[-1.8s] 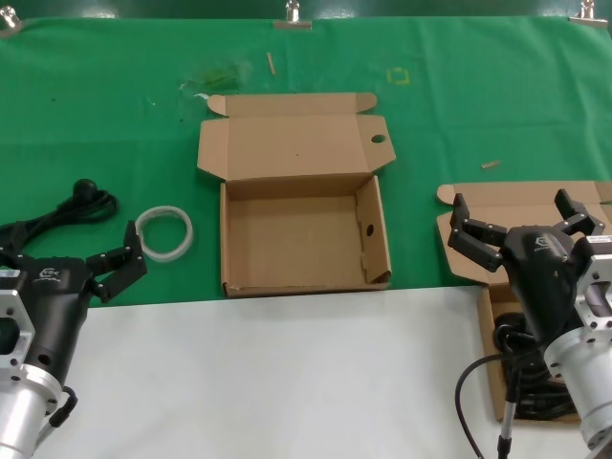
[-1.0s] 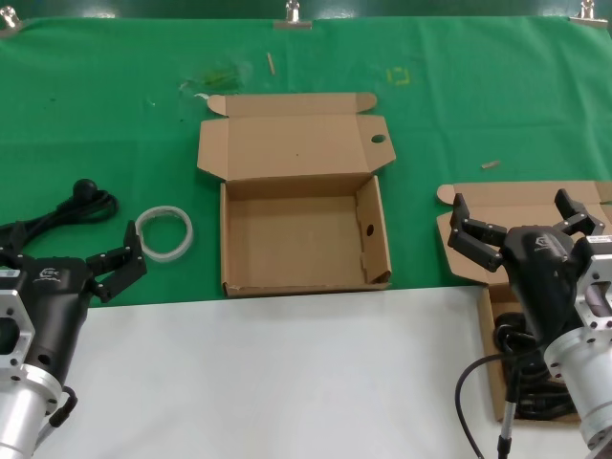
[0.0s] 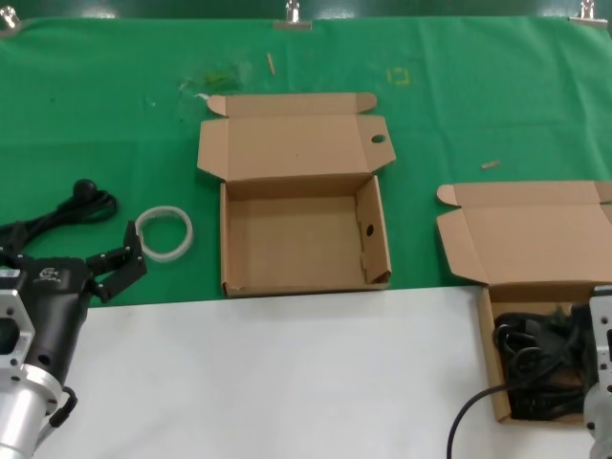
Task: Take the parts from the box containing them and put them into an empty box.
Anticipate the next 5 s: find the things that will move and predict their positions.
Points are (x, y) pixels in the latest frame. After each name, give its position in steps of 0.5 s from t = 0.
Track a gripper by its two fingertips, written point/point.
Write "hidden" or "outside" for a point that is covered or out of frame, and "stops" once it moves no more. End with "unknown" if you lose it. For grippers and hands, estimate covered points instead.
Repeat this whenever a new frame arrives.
bundled black power cable with tie: (570, 352) (570, 352) (570, 352) (570, 352) (570, 352) (570, 352) (570, 352) (569, 347) (566, 340) (560, 325) (568, 316)
robot's right gripper: (558, 308)/outside (586, 359)/outside outside outside outside (595, 368)/outside (583, 363)/outside (584, 358)/outside (589, 347)/(609, 313) (598, 346)/(610, 325) outside

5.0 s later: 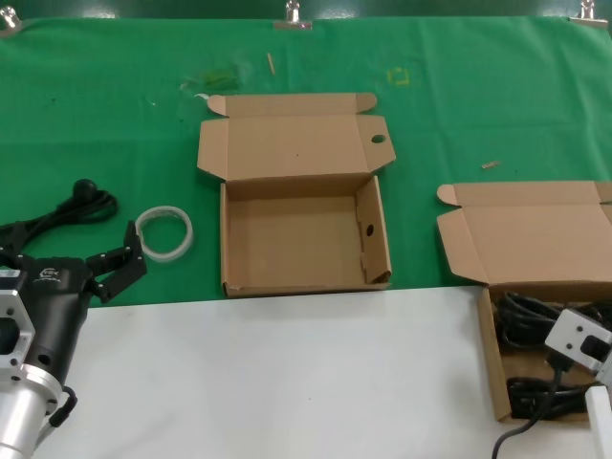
bundled black power cable with tie: (568, 316) (531, 261) (418, 203) (214, 196) (183, 193) (239, 196) (237, 200) (256, 203) (275, 205) (282, 209) (280, 212)
robot's right gripper: outside (570, 280)/(576, 271) (440, 216)/(446, 207) (206, 176)/(213, 167) (207, 213)/(215, 205) (263, 206)/(271, 198) (263, 216)/(271, 208) (293, 217)/(301, 210) (301, 221)/(308, 214) (301, 222)/(308, 215) (298, 225)/(312, 212)

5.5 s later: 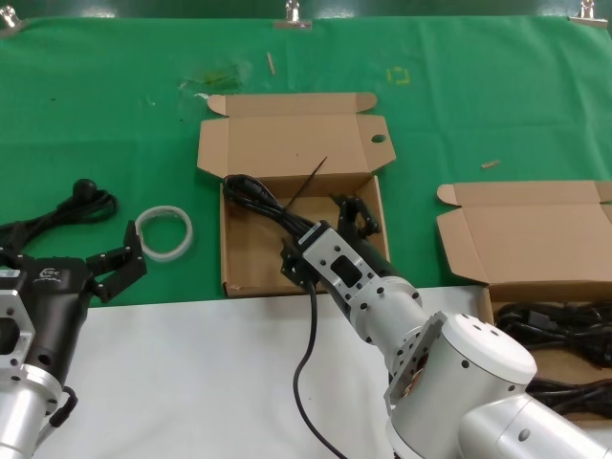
robot's right gripper: (289, 236)/(322, 204) (292, 232)/(356, 185) (319, 211)/(403, 171) (359, 194)/(452, 168) (405, 189)/(502, 174) (453, 197)/(552, 191) (467, 202)/(565, 197) stops

